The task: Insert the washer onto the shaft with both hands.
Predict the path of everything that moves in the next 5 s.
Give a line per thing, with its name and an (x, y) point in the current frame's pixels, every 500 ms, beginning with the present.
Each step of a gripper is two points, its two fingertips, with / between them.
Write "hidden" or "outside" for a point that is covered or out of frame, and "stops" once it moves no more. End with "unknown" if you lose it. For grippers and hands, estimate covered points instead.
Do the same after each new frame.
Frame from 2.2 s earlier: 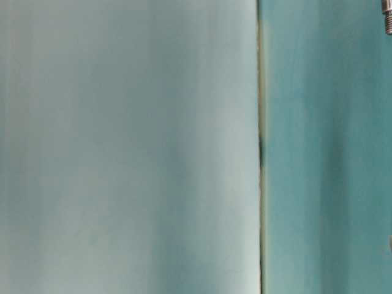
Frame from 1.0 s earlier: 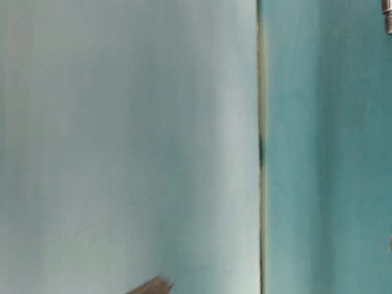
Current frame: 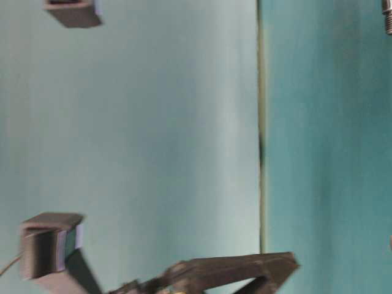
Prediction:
left gripper: (298, 265)/(292, 256) (307, 268)/(301, 259) (332, 270)/(314, 256) (361, 273)/(327, 253) (391, 268)/(361, 250) (391, 263)/(381, 248) (391, 257)/(387, 245) (391, 251)/(389, 239) (391, 248)/(391, 237) stops
right gripper: outside outside outside (355, 0)/(333, 0) (378, 0)/(356, 0) (391, 0)/(367, 0) (391, 0)/(369, 0) (391, 0)/(370, 0) (391, 0)/(371, 0) outside outside

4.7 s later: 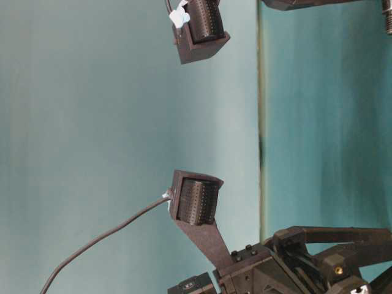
threaded metal shaft: (388, 9) (388, 9) (388, 9) (388, 9) (388, 9) (388, 9) (382, 11) (373, 16) (358, 18) (334, 15) (319, 16)
silver ring washer: hidden hidden hidden hidden hidden hidden hidden hidden (349, 230) (282, 214) (254, 207)
left gripper: (391, 248)/(391, 236) (391, 247)/(391, 237) (391, 245)/(391, 237) (391, 244)/(391, 238) (391, 244)/(391, 238) (391, 244)/(391, 238) (390, 243)/(388, 236) (387, 240)/(381, 233) (359, 232)/(350, 225) (290, 214)/(280, 208) (260, 205)/(251, 200)
right gripper: outside outside outside outside outside outside outside outside (374, 0)/(365, 5) (350, 0)/(340, 2) (338, 0)/(328, 4)

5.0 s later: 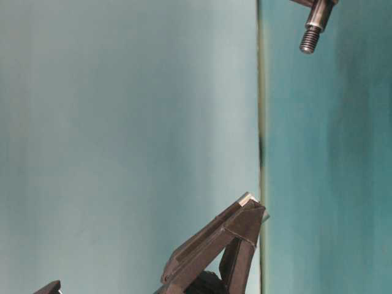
threaded metal shaft: (319, 16) (317, 31) (319, 50) (320, 72) (316, 74) (314, 78) (311, 80) (307, 82) (304, 85) stops
silver ring washer: (254, 207) (256, 178) (266, 145) (281, 121) (292, 115) (295, 105) (298, 97) (301, 92) (304, 86) (305, 89) (304, 90)
left gripper: (260, 205)/(251, 200) (262, 175)/(254, 171) (271, 140)/(263, 137) (287, 115)/(278, 113) (298, 107)/(288, 107) (301, 97)/(291, 97) (304, 88)/(294, 89) (307, 82)/(297, 84) (310, 75)/(301, 78) (313, 70)/(293, 85) (296, 120)/(272, 122)
right gripper: (338, 0)/(328, 4) (339, 16)/(328, 20) (341, 37)/(330, 40) (342, 64)/(331, 65) (338, 67)/(327, 67) (336, 71)/(325, 71) (334, 74)/(323, 74) (331, 76)/(320, 76) (328, 78)/(317, 77) stops

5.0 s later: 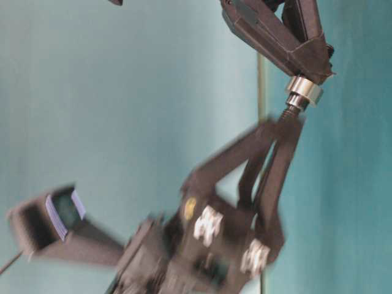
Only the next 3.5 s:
threaded metal shaft: (305, 86) (312, 85) (314, 85) (317, 84) stops
silver ring washer: (304, 90) (310, 88) (312, 87) (315, 86) stops
left gripper: (297, 119)/(273, 121) (248, 222)/(232, 206) (224, 255)/(212, 233) (221, 258)/(209, 235) stops
right gripper: (326, 80)/(315, 78) (331, 78)/(320, 77) (333, 77)/(322, 76) (336, 75)/(325, 74) stops

